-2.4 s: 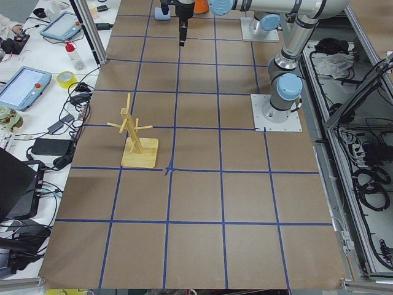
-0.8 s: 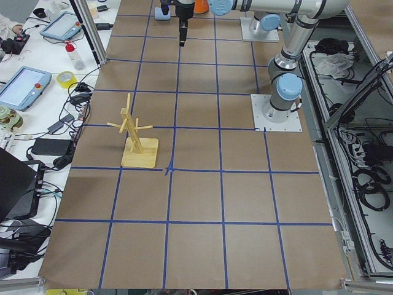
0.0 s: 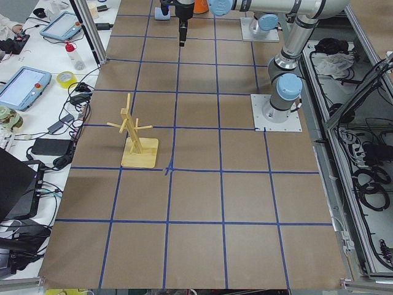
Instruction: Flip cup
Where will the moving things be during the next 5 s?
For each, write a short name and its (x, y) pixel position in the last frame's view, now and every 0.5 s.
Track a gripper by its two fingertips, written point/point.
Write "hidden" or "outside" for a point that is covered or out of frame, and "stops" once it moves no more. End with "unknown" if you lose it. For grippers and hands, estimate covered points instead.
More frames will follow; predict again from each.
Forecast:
light blue cup: (162, 14) (162, 14) (162, 14) (162, 14) (162, 14) (160, 17) (159, 19) (161, 35) (163, 52) (165, 58) (170, 62)
robot's right gripper: outside outside outside (160, 13)/(161, 7) (160, 19)/(160, 13) (159, 19)/(160, 14) (157, 23)/(156, 18) (163, 43)/(159, 37) (168, 58)/(160, 54) (173, 62)/(161, 60) (177, 66)/(165, 66)

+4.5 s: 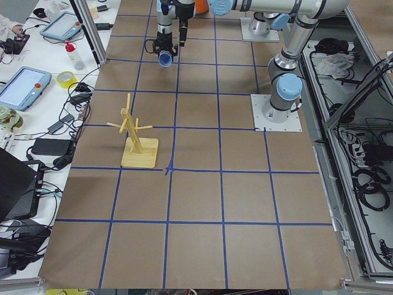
light blue cup: (165, 58) (170, 62) (171, 65) (172, 66) (172, 66) (172, 66) hidden hidden hidden hidden hidden
robot's left gripper: (182, 47)/(182, 34) (182, 47)/(182, 34) (182, 47)/(182, 34) (182, 47)/(182, 34) (184, 48)/(184, 35) (184, 50)/(183, 35) (176, 60)/(175, 43) (170, 68)/(169, 52) (169, 69)/(168, 54) (169, 73)/(168, 58) (169, 68)/(168, 53)
robot's right gripper: (172, 62)/(160, 60) (177, 66)/(165, 65) (179, 68)/(167, 68) (179, 63)/(165, 63) (178, 35)/(163, 34) (179, 6)/(165, 2) outside outside outside stops

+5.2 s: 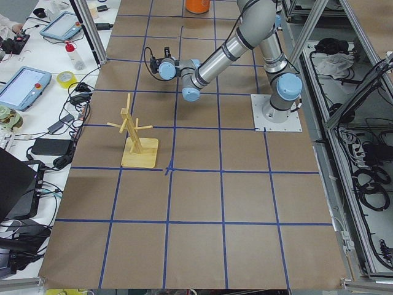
light blue cup: hidden hidden hidden hidden hidden (159, 77) (152, 84) (144, 92) (141, 97) stops
robot's left gripper: (170, 67)/(168, 52) (169, 62)/(168, 54) (168, 57)/(167, 56) (164, 54)/(164, 53) (157, 55)/(156, 54) (157, 68)/(157, 67) (151, 83)/(151, 82) (142, 87)/(143, 86) (141, 88)/(141, 87) (142, 90)/(142, 89) (144, 88)/(147, 80)

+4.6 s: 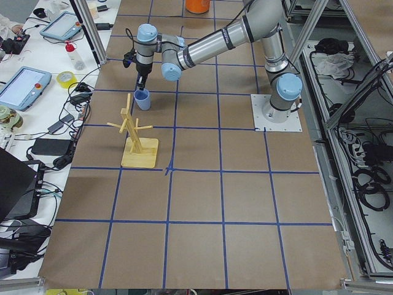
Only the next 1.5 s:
robot's left gripper: (142, 90)/(143, 88) (146, 85)/(150, 76) (162, 61)/(166, 50) (174, 44)/(177, 33)

